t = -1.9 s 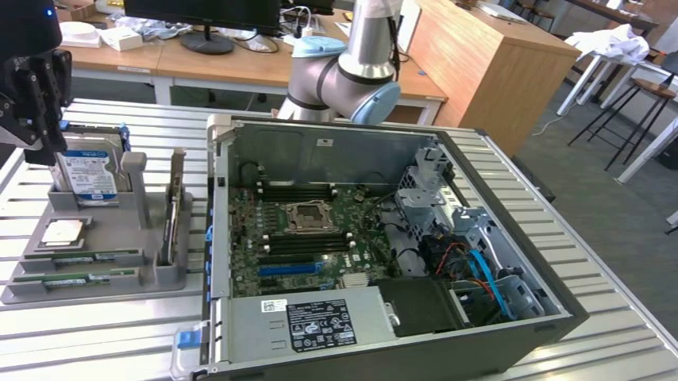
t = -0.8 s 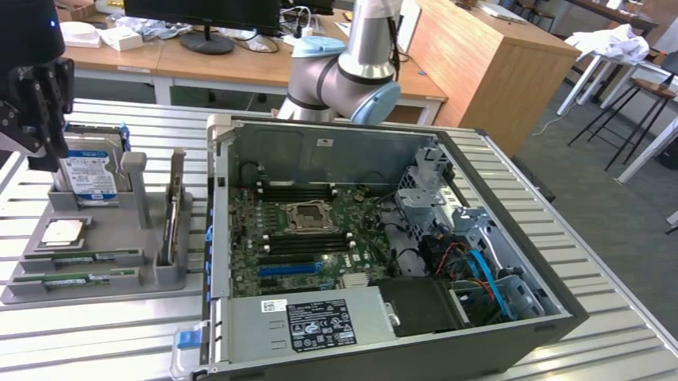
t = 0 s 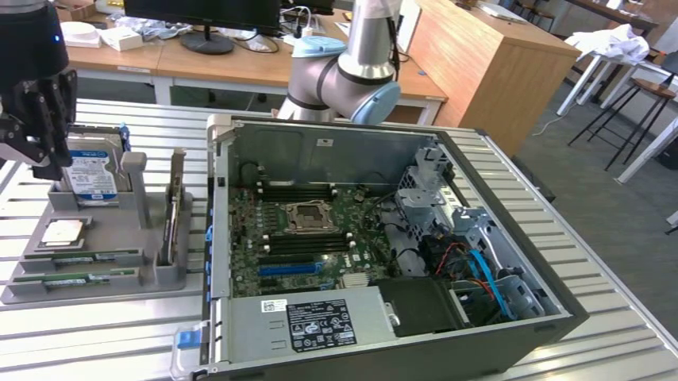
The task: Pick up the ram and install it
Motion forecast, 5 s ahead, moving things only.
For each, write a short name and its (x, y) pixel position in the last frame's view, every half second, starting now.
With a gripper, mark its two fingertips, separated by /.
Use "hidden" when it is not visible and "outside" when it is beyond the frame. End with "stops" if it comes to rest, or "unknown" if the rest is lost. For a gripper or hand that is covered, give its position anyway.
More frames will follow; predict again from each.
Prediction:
gripper: (60, 166)/(51, 177) (62, 171)/(53, 183) (64, 176)/(56, 188) (66, 180)/(58, 192) (68, 186)/(60, 198) (70, 190)/(62, 202) (71, 195)/(64, 207) (73, 199)/(65, 211) (74, 202)/(67, 214) (75, 205)/(68, 217) (76, 208)/(69, 220)

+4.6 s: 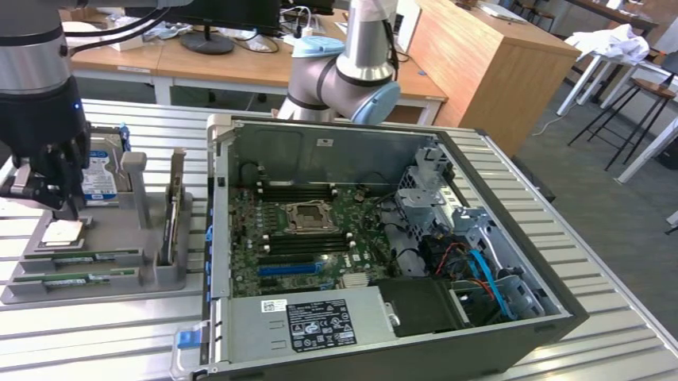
gripper: (76, 206)/(68, 218) (77, 208)/(69, 220) (78, 211)/(70, 223) (75, 217)/(68, 229) (74, 220)/(66, 232) (74, 220)/(66, 233) (75, 222)/(67, 234) (76, 225)/(69, 238) (77, 229)/(70, 241) (79, 232)/(72, 245) (79, 234)/(72, 247)

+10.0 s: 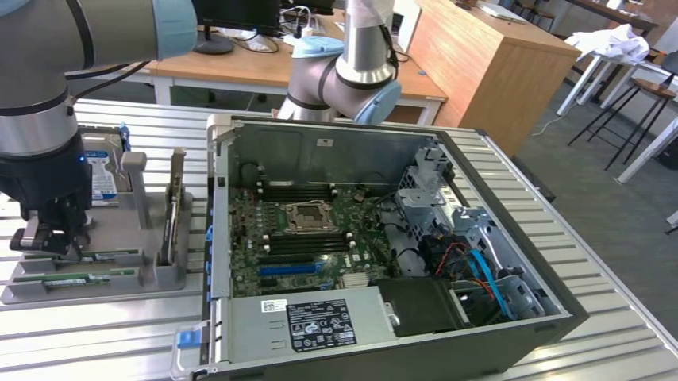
gripper: (79, 245)/(73, 258) (83, 245)/(76, 258) (87, 244)/(81, 257) (87, 244)/(81, 257) (88, 247)/(82, 259) (89, 249)/(83, 262) (90, 252)/(84, 265) stops

